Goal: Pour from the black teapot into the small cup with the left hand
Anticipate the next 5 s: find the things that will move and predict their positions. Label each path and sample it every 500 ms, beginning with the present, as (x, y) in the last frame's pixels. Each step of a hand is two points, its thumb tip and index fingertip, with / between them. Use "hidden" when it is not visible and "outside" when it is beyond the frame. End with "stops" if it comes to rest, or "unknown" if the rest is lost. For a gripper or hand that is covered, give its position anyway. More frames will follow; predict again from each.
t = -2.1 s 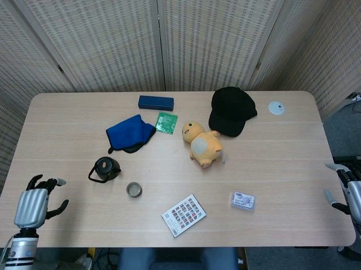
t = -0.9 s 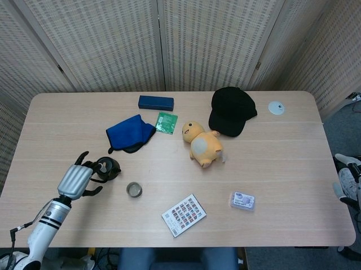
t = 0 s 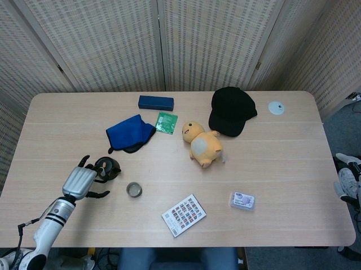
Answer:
black teapot: (106, 169) (106, 169) (106, 169) (106, 169) (107, 170) (107, 172) (107, 174) (106, 184) (100, 182) (98, 179) (99, 178)
left robot hand: (109, 192)/(104, 175) (109, 194)/(102, 177) (111, 195)/(100, 179) (112, 197)/(100, 180) (113, 197)/(99, 181) (115, 194)/(99, 182) (118, 188)/(100, 183) (115, 183)/(96, 181) (109, 169)/(90, 179) (107, 168)/(89, 177) (106, 169)/(89, 177)
right robot hand: (336, 182)/(336, 154) (336, 183)/(337, 155) (338, 184)/(339, 156) (339, 185)/(340, 157) (340, 185)/(341, 157) (342, 188)/(343, 156) (347, 198)/(345, 155) (349, 197)/(347, 154) (348, 197)/(346, 155) (350, 199)/(349, 156) (350, 195)/(350, 152)

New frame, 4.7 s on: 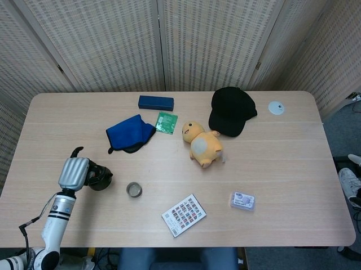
black teapot: (98, 178) (99, 178) (101, 180) (105, 182) (112, 183) (116, 183) (117, 181) (117, 178) (118, 176) stops
left robot hand: (106, 168)/(89, 177) (105, 169)/(89, 177) (107, 172)/(90, 178) (108, 175)/(95, 181) (116, 177)/(102, 182) (123, 178)/(109, 183) (127, 180)/(113, 184) (129, 182)/(117, 185) (131, 184)/(120, 186) stops
right robot hand: (350, 199)/(349, 155) (351, 193)/(350, 149) (354, 191)/(355, 148) (353, 192)/(354, 148) (356, 194)/(357, 150) outside outside outside outside outside outside

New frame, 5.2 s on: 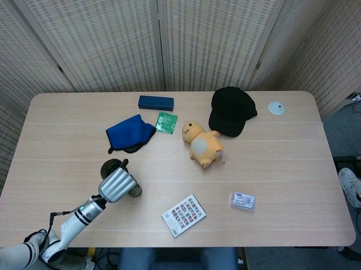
black teapot: (116, 174) (116, 173) (115, 172) (115, 173) (116, 174) (113, 170) (111, 168) (110, 170) (106, 171) stops
left robot hand: (131, 184)/(120, 186) (131, 184)/(121, 186) (131, 184)/(121, 186) (131, 184)/(120, 186) (129, 181)/(118, 184) (123, 169)/(110, 173) (117, 162)/(102, 167) (115, 160)/(100, 168) (116, 162)/(98, 168) (116, 164)/(98, 169) (117, 166)/(100, 169)

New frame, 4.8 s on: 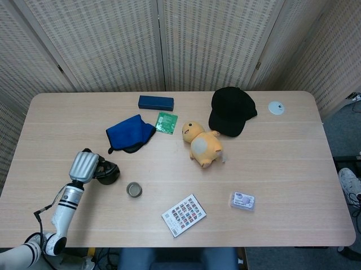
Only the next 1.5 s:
left robot hand: (116, 166)/(99, 169) (117, 168)/(104, 168) (115, 168)/(106, 160) (97, 173)/(92, 156)
right robot hand: (358, 196)/(360, 153) (358, 196)/(360, 153) (356, 196)/(357, 153) (340, 188)/(341, 154)

